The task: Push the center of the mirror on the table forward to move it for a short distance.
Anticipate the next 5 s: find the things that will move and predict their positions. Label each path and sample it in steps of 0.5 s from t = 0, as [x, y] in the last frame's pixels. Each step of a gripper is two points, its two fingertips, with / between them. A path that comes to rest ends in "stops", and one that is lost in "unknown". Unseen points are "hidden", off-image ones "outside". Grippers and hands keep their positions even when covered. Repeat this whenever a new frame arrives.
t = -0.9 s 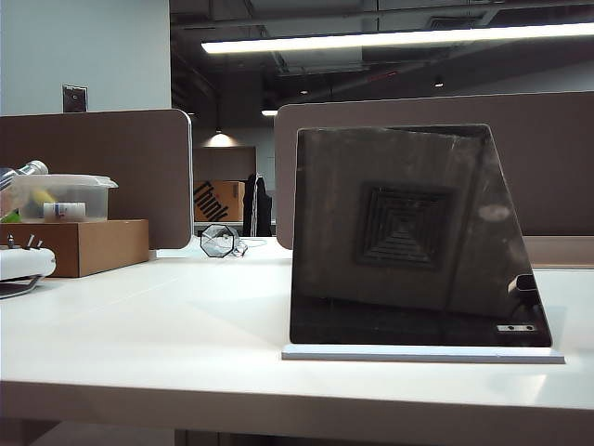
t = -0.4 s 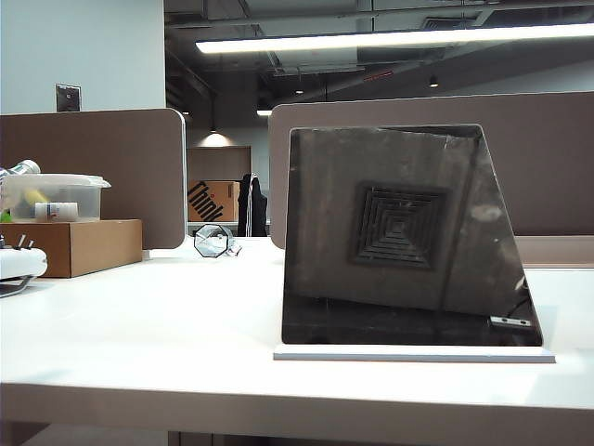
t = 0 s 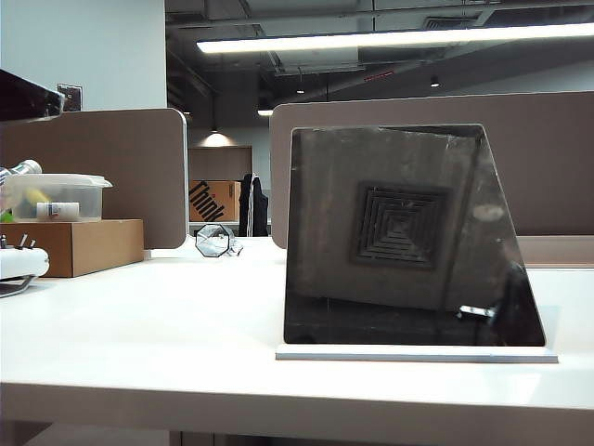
rectangular standing mirror: [410, 243] [410, 243] [410, 243] [410, 243] [404, 242] [397, 238] [383, 231] [382, 227] [385, 223] stops
robot's left gripper: [63, 103]/[63, 103] [63, 103]/[63, 103] [63, 102]/[63, 102] [63, 102]/[63, 102] [63, 102]/[63, 102] [44, 114]/[44, 114] [43, 115]/[43, 115] [36, 121]/[36, 121] [5, 130]/[5, 130] [5, 131]/[5, 131] outside
robot's right gripper: outside outside [432, 100]/[433, 101] [387, 206]/[388, 207] [388, 225]/[389, 225] [396, 232]/[396, 232] [376, 231]/[377, 231] [378, 230]/[379, 230] [388, 235]/[388, 235] [384, 227]/[385, 227] [391, 96]/[392, 96]

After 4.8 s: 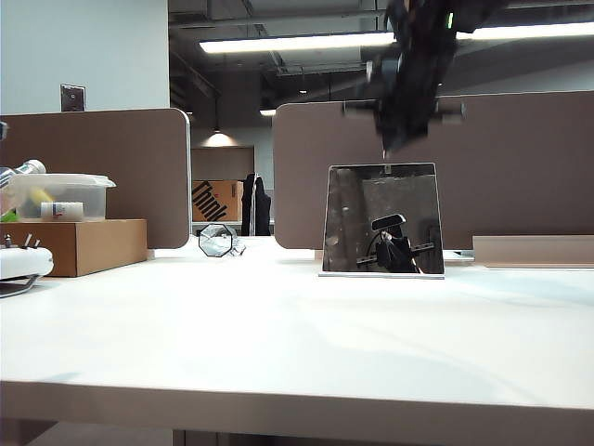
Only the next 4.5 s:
robot's right gripper: [386, 151]/[387, 151] outside outside outside outside outside outside outside outside unknown

